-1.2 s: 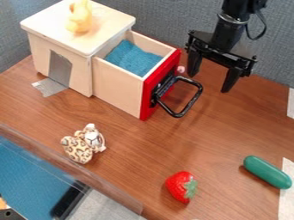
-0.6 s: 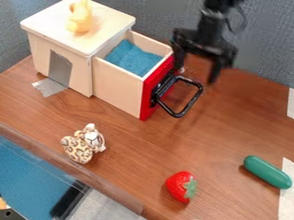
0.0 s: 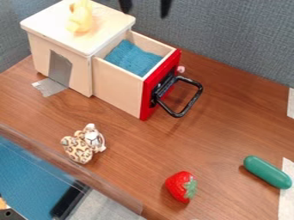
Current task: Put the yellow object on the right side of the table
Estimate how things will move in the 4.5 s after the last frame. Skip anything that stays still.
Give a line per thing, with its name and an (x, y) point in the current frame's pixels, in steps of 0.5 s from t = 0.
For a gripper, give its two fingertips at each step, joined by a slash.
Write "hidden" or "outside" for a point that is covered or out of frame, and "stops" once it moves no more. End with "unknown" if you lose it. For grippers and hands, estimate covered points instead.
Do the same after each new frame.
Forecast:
yellow toy duck: (79, 17) (79, 17) (79, 17) (80, 17) (80, 18) (124, 16) (180, 42) (235, 78) (245, 106) (250, 123)
black robot gripper: (126, 12)/(164, 17) outside (64, 2)/(95, 8) (67, 10)/(93, 16) (72, 24)/(90, 29) (116, 19)/(132, 25) (174, 44)/(189, 50) (229, 79)/(243, 86) (238, 108)/(251, 115) (238, 122)/(260, 135)

